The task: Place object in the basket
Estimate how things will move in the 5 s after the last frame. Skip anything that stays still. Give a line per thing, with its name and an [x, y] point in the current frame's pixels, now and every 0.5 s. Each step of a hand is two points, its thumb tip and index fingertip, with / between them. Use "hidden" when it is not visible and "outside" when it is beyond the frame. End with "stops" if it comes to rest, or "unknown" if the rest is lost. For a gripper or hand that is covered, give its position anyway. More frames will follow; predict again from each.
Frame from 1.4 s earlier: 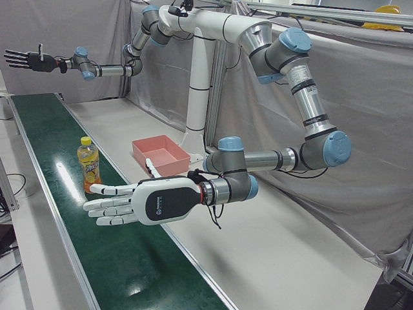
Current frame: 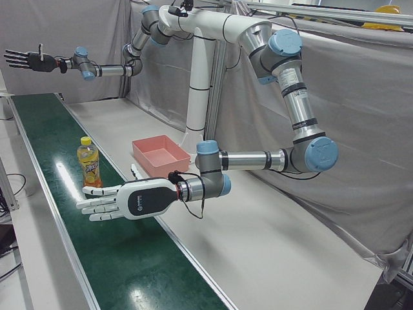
orange drink bottle with yellow cap: [90, 166] [90, 166] [90, 166] [90, 166] [90, 166] [89, 166] [89, 165] [95, 153] [101, 141] [119, 128] [130, 128]
right robot hand: [133, 165]/[83, 190] [125, 159]/[75, 181] [116, 153]/[67, 172] [113, 149]/[65, 167] [110, 148]/[65, 165] [104, 148]/[64, 163] [99, 147]/[64, 160] [104, 139]/[74, 149] [108, 131]/[85, 137] [125, 119]/[106, 125] [136, 120]/[118, 126]

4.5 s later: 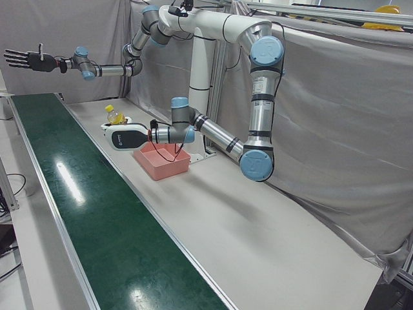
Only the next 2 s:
orange drink bottle with yellow cap: [120, 127] [131, 128] [142, 130] [149, 140] [156, 151]
right robot hand: [127, 118]/[107, 124] [137, 120]/[119, 126] [147, 123]/[131, 128] [152, 121]/[131, 132] [156, 120]/[129, 136]

